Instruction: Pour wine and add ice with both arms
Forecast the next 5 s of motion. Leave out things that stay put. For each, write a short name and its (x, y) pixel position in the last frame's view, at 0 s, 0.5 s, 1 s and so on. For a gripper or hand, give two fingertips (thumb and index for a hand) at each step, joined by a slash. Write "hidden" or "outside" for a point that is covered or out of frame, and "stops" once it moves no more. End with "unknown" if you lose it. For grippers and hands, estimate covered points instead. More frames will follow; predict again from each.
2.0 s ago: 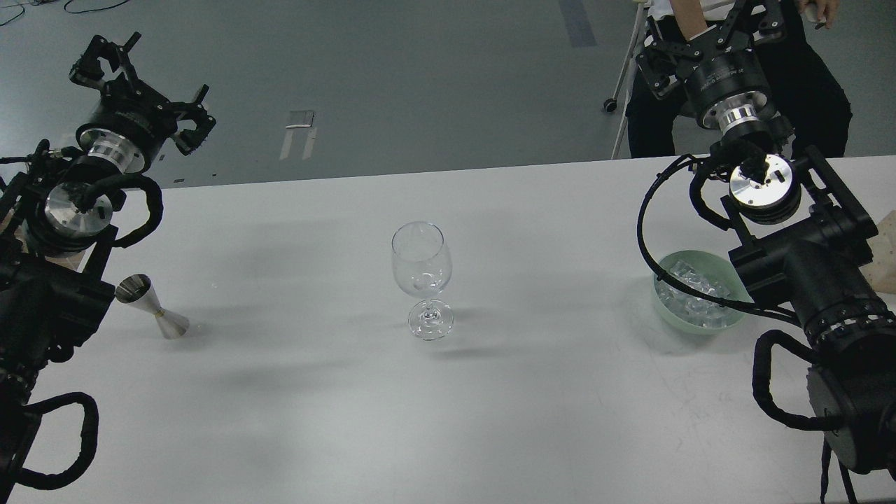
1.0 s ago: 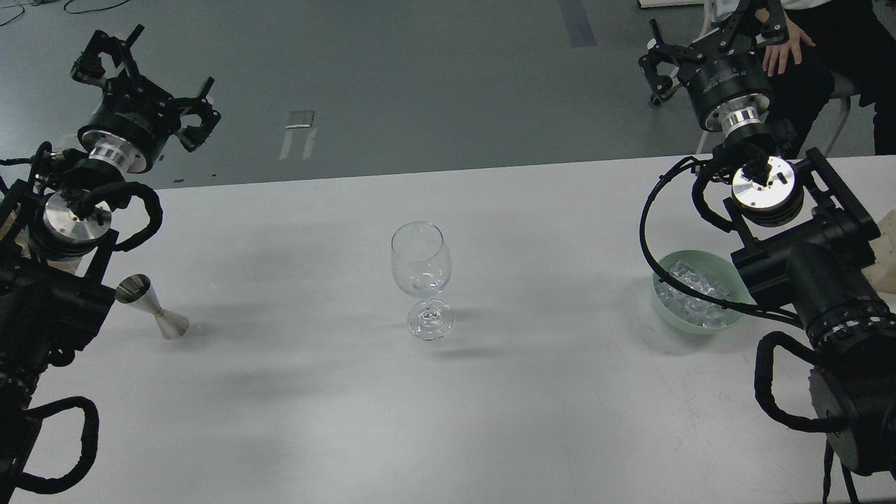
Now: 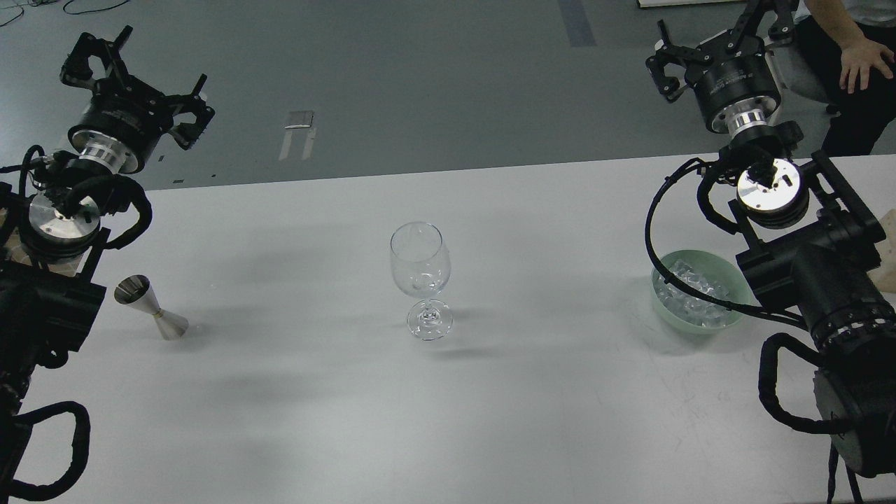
human hand: (893, 57)/(890, 77) (895, 77)/(885, 95) (895, 97)/(889, 109) outside outside outside outside outside outside outside outside
robot's left gripper: (127, 34)/(196, 77) (91, 112)/(165, 152) (30, 261)/(114, 288) (80, 300)/(156, 307) (97, 317)/(169, 319) (104, 321)/(172, 319) (110, 321)/(177, 318) (122, 304)/(180, 303) (123, 305)/(176, 305) (130, 304)/(170, 303) (128, 302)/(170, 301)
robot's right gripper: outside/(664, 24) (742, 17)/(670, 55) (750, 37)/(679, 73) (749, 56)/(680, 91) (752, 53)/(683, 89) (752, 54)/(683, 90) (751, 56)/(682, 91) (752, 57)/(683, 92) (753, 59)/(685, 95) (762, 64)/(693, 100) (760, 71)/(691, 106)

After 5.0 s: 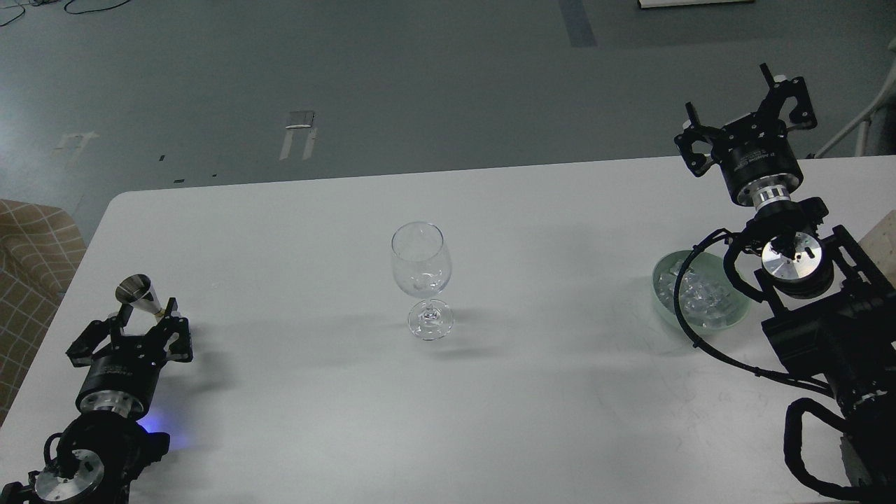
steel jigger: (151, 305) (154, 304) (154, 304) (154, 304) (154, 281) (153, 253) (153, 226) (225, 205) (287, 215) (310, 206) (368, 217)
robot's left gripper: (128, 302)/(170, 301) (132, 295)/(174, 294) (138, 295)/(174, 294) (146, 292)/(169, 292) (140, 288)/(160, 288) (132, 257)/(150, 257) (152, 215)/(171, 218) (226, 194)/(243, 201) (291, 200)/(305, 210) (316, 190)/(329, 201) (369, 198)/(379, 212)

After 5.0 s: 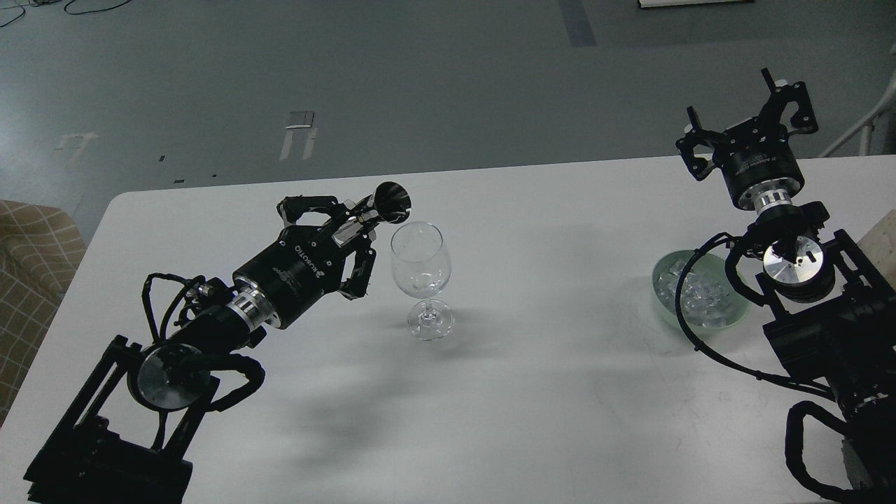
steel jigger: (370, 217) (375, 211) (371, 209) (371, 204) (374, 208) (375, 210) (387, 184) (385, 179) (384, 186) (368, 180) (339, 162)
robot's left gripper: (370, 198)/(380, 212) (375, 195)/(384, 209) (363, 195)/(371, 209) (368, 187)/(375, 202) (371, 192)/(377, 207) (373, 194)/(377, 208) (375, 173)/(377, 186) (380, 154)/(381, 167) (386, 164)/(386, 176) (389, 165)/(386, 177) (369, 149)/(367, 162)

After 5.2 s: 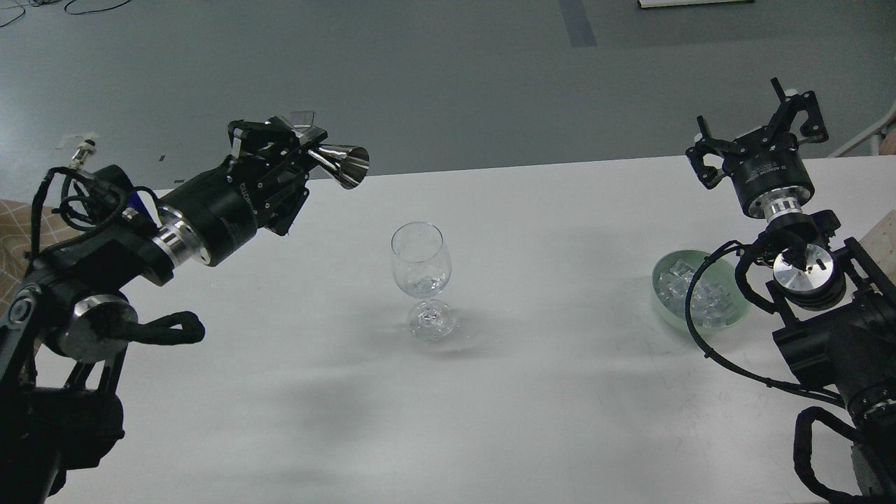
steel jigger: (326, 154) (191, 155) (152, 191) (154, 221) (159, 236) (161, 248) (157, 248) (158, 254) (163, 268) (166, 277) (165, 277)
robot's left gripper: (318, 130)/(322, 146) (178, 141)/(192, 154) (160, 199)/(174, 205) (156, 216)/(169, 219) (170, 249)/(182, 250) (159, 249)/(171, 249) (156, 254)/(171, 253) (151, 250)/(171, 249) (160, 269)/(181, 269) (148, 272)/(191, 271) (131, 285)/(192, 285)
robot's right gripper: (771, 85)/(703, 119) (768, 83)/(701, 118) (767, 86)/(700, 121) (766, 90)/(701, 127) (770, 79)/(703, 117) (793, 81)/(727, 124) (789, 85)/(724, 127) (786, 81)/(721, 124) (783, 83)/(718, 126) stops

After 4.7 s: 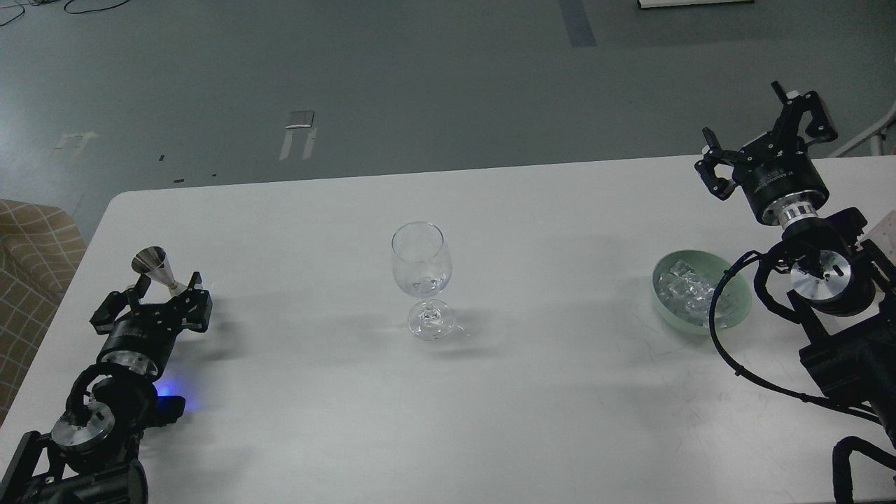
robot's left gripper: (140, 278)/(199, 277) (111, 299)/(174, 298) (50, 270)/(125, 278) outside/(31, 227) outside/(89, 68) (90, 20)/(167, 59) (121, 23)/(196, 55) (121, 43)/(196, 72) (135, 56)/(208, 83) (134, 89)/(205, 115) (126, 88)/(197, 115)
robot's right gripper: (773, 89)/(709, 131) (777, 84)/(712, 126) (781, 82)/(715, 126) (800, 50)/(734, 108) (820, 41)/(769, 107) (767, 102)/(771, 152) (827, 48)/(884, 61) (786, 163)/(845, 150) (714, 247)/(752, 232) (684, 288)/(720, 275) (683, 296)/(718, 281)

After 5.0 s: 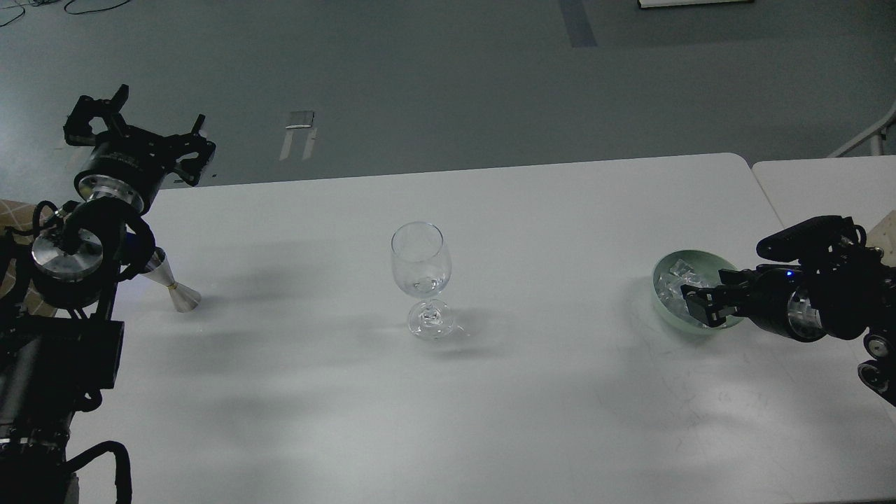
clear ice cube: (703, 293) (703, 293) (703, 292) (699, 276) (683, 239) (547, 156) (436, 193) (422, 199) (412, 204) (418, 248) (423, 281)
robot's left gripper: (126, 89)/(197, 116) (127, 89)/(198, 116) (132, 89)/(202, 118) (140, 83)/(206, 121) (129, 59)/(197, 102) (130, 57)/(198, 101) (126, 54)/(195, 99) stops
robot's right gripper: (682, 296)/(717, 281) (681, 302)/(709, 289) (694, 296)/(711, 289) (699, 292)/(699, 292) (685, 242)/(685, 242) (527, 166)/(527, 166) (434, 205)/(434, 205) (418, 218)/(418, 218) (408, 216)/(415, 213) (392, 221)/(441, 206) (387, 156)/(440, 154)

